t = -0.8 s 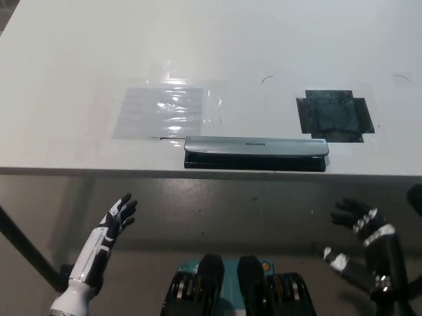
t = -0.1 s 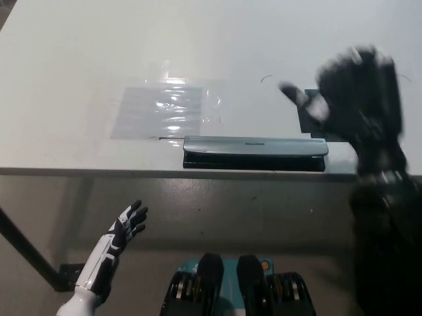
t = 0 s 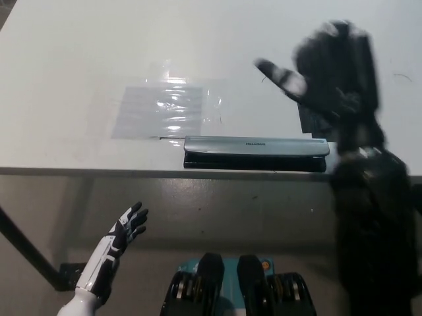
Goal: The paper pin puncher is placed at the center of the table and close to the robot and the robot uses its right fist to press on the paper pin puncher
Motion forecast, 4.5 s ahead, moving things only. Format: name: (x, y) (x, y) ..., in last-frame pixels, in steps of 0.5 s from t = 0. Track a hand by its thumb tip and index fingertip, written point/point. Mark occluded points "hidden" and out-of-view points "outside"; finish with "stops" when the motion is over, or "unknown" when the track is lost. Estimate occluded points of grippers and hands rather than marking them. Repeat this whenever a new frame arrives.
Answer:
left white and black robot hand: (122, 227)/(139, 204) (123, 229)/(140, 206) (122, 234)/(139, 211) (122, 237)/(139, 214) (121, 256)/(138, 233) (122, 261)/(139, 239) (123, 252)/(140, 229) (124, 244)/(141, 222) (120, 228)/(137, 205) (117, 223)/(134, 199)
right black robot hand: (258, 63)/(315, 36) (191, 63)/(208, 46) (205, 105)/(219, 88) (210, 124)/(225, 109) (207, 132)/(224, 124) (208, 131)/(226, 126) (226, 113)/(253, 104) (284, 118)/(325, 105) (326, 215)/(363, 174) (316, 281)/(350, 217)

